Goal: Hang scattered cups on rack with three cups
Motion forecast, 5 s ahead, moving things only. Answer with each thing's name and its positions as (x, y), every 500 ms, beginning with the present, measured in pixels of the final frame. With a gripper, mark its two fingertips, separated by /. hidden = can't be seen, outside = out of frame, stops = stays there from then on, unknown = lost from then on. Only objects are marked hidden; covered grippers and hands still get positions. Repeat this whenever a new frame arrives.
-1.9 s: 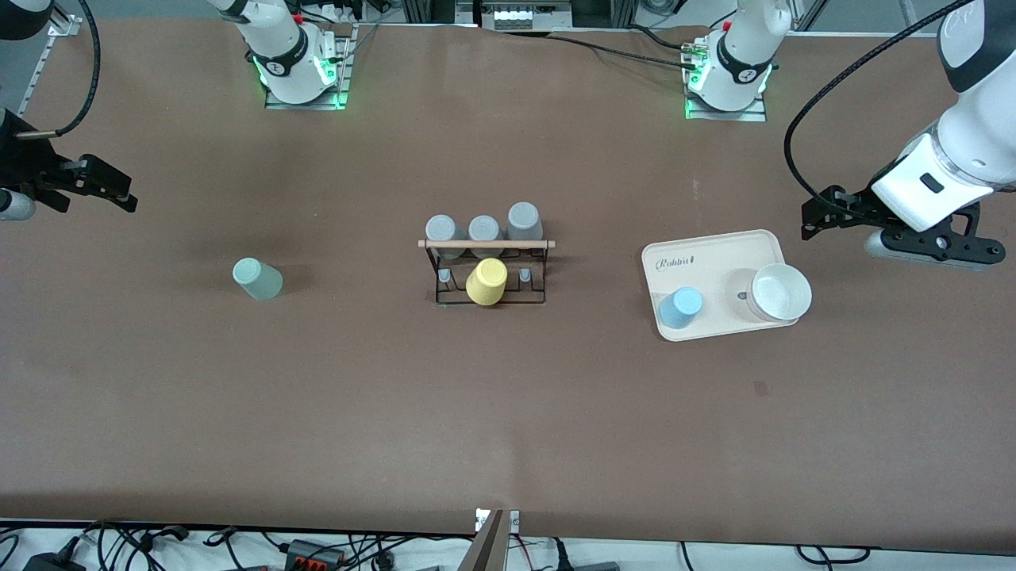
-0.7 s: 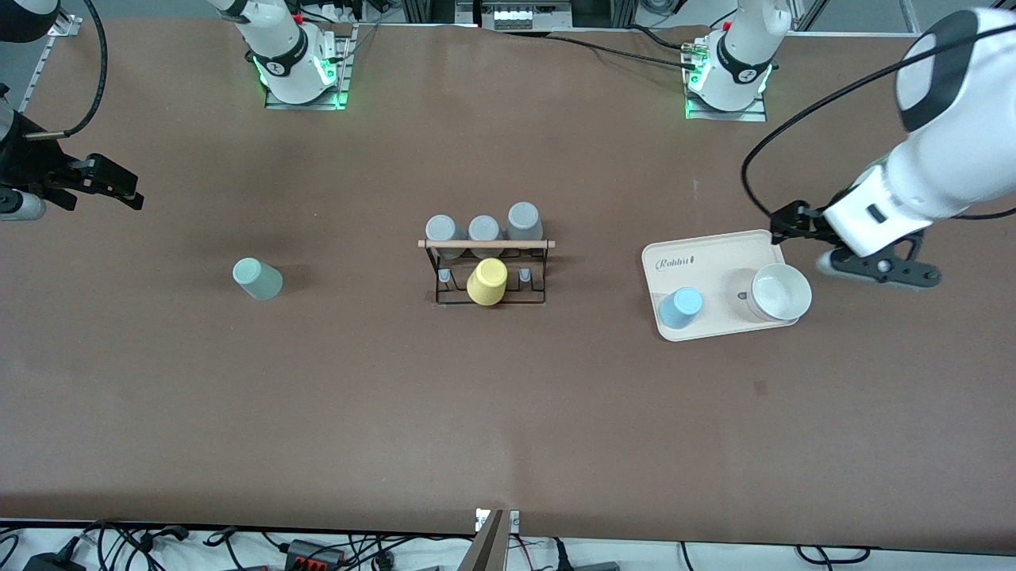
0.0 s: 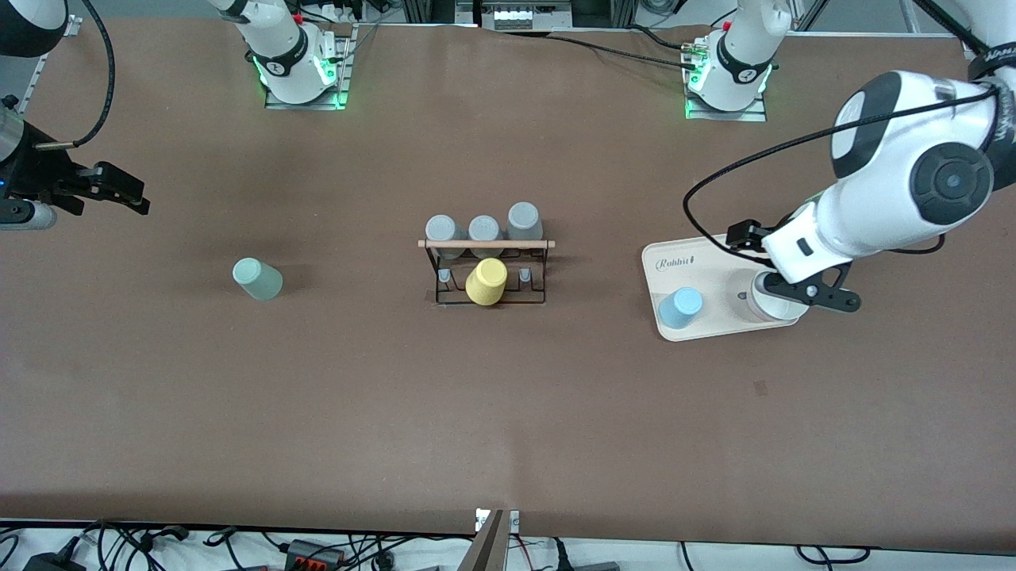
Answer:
light blue cup: (681, 308) (681, 308) (681, 308) (681, 308) (681, 308) hidden hidden hidden hidden (544, 281) hidden
robot's left gripper: (734, 248)/(787, 261) (696, 272)/(744, 287) (676, 299)/(720, 312) (674, 300)/(717, 312) (666, 297)/(708, 309) (662, 296)/(696, 306) (664, 301)/(693, 310) (637, 279)/(671, 292) (558, 269)/(594, 273) (535, 265)/(569, 267) (519, 265)/(552, 268)

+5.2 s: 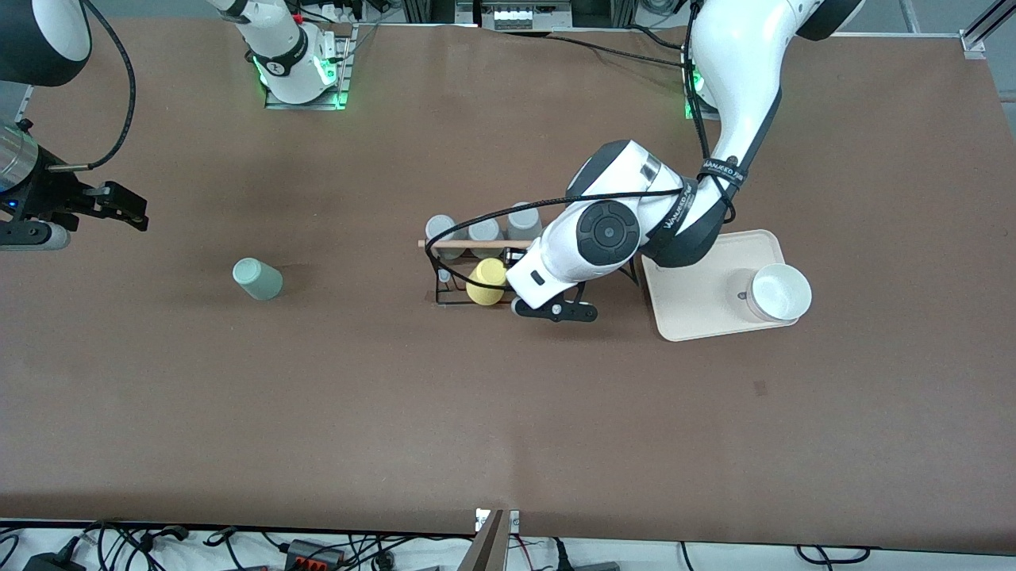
mint green cup: (257, 279) (257, 279) (257, 279) (257, 279) (257, 279) (257, 279) (257, 279) (257, 279) (257, 279) (257, 282) (286, 286)
robot's left gripper: (516, 264)/(549, 268) (508, 266)/(546, 270) (591, 291)/(647, 291) (758, 268)/(819, 255) (746, 265)/(806, 258) (779, 260)/(838, 258) (809, 260)/(869, 255) (805, 245)/(868, 242) (810, 249)/(872, 246) stops
robot's right gripper: (79, 225)/(142, 225) (79, 225)/(142, 225) (81, 227)/(144, 227) (110, 240)/(168, 238) (154, 261)/(207, 259) (180, 278)/(229, 276) (205, 279)/(250, 277) (223, 280)/(265, 278) (227, 277)/(269, 274) (236, 278)/(265, 276) (238, 286)/(272, 280)

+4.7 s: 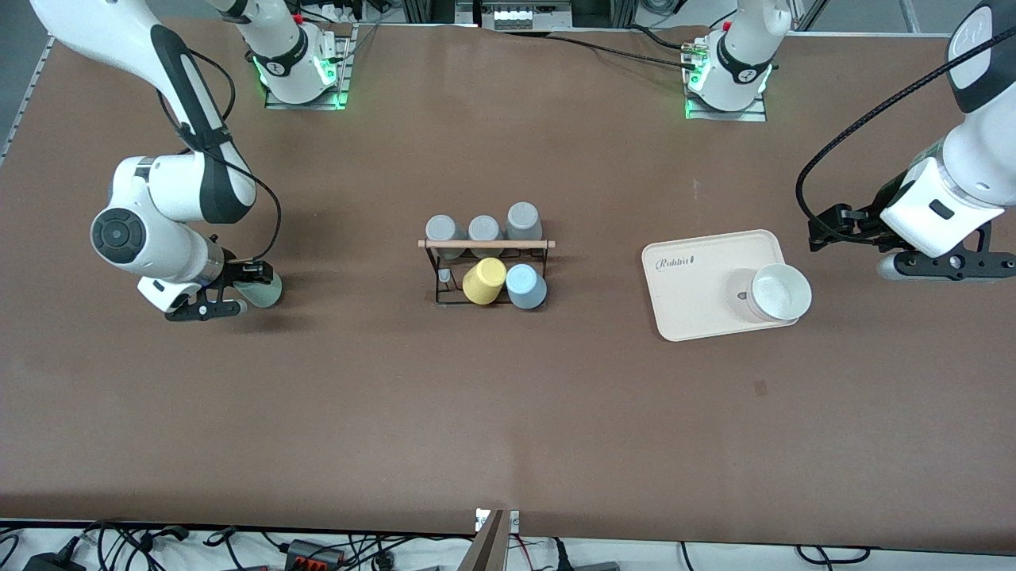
mint green cup: (257, 285) (314, 286) (371, 287) (421, 284) (438, 280) (445, 282) stops
robot's right gripper: (235, 282)/(265, 279) (272, 288)/(308, 279) (362, 274)/(396, 271) (397, 271)/(432, 272) (417, 264)/(451, 266) (423, 274)/(455, 277) (429, 274)/(461, 277) (431, 274)/(462, 276) (426, 277)/(472, 285) (396, 290)/(445, 302) (257, 319)/(311, 325)

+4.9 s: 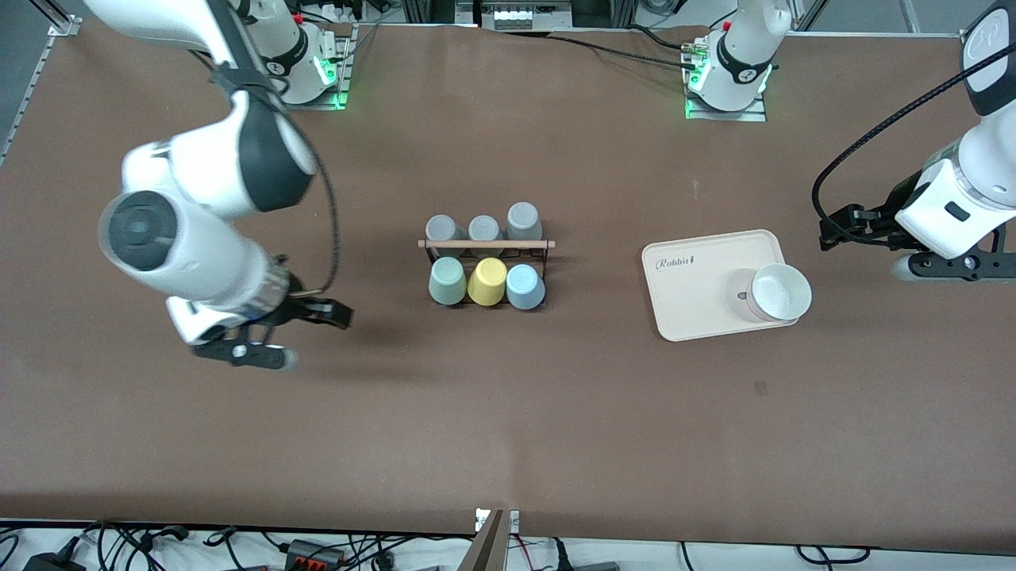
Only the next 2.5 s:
robot's right gripper: (292, 314)/(344, 322) (146, 308)/(205, 312) (62, 285)/(127, 285) (66, 256)/(129, 256) (77, 223)/(139, 222) (80, 221)/(141, 219)

